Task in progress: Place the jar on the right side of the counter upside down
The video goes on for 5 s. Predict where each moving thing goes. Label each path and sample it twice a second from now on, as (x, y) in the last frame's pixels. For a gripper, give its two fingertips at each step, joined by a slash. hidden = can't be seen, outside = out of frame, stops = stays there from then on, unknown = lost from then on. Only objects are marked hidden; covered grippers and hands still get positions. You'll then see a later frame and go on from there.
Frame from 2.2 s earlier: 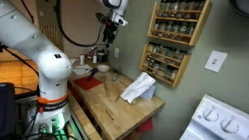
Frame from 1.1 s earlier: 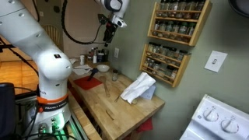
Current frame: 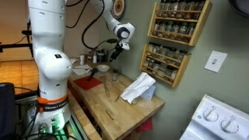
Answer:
glass spice jar with black lid: (115, 75) (115, 75) (115, 75) (115, 75) (115, 75) (115, 75) (114, 75) (116, 75) (118, 75) (119, 78) (119, 79)
gripper: (111, 62)/(114, 60) (112, 63)/(116, 60) (116, 70)/(120, 67) (113, 74)/(117, 71) (111, 75)/(116, 72) (110, 77)/(116, 74) (111, 77)/(115, 76) (114, 76)/(117, 75) (116, 77)/(119, 76) (117, 79)/(121, 78) (117, 82)/(121, 81)

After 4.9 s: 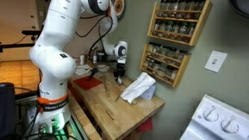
gripper: (117, 81)/(121, 80) (117, 82)/(121, 81) (117, 82)/(120, 81) (118, 81)/(124, 79) (120, 84)/(125, 80) (120, 85)/(124, 81) (119, 86)/(123, 82) (118, 85)/(121, 82) (117, 84)/(119, 81) (117, 77)/(120, 75) (119, 79)/(123, 77)

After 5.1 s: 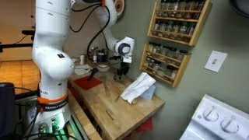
gripper: (120, 79)/(123, 78) (122, 78)/(126, 77) (119, 76)/(123, 75) (119, 76)/(123, 75) (119, 77)/(122, 76) (120, 77)/(123, 75) (122, 76)/(124, 75) (123, 76)/(125, 75) (123, 76)/(124, 75) (121, 75)/(124, 72) (124, 70)/(126, 68)

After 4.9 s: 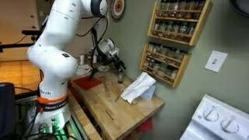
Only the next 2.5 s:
gripper: (123, 72)/(126, 69) (126, 67)/(126, 64) (126, 66)/(122, 63) (121, 70)/(115, 67) (122, 67)/(115, 64) (122, 62)/(115, 59)

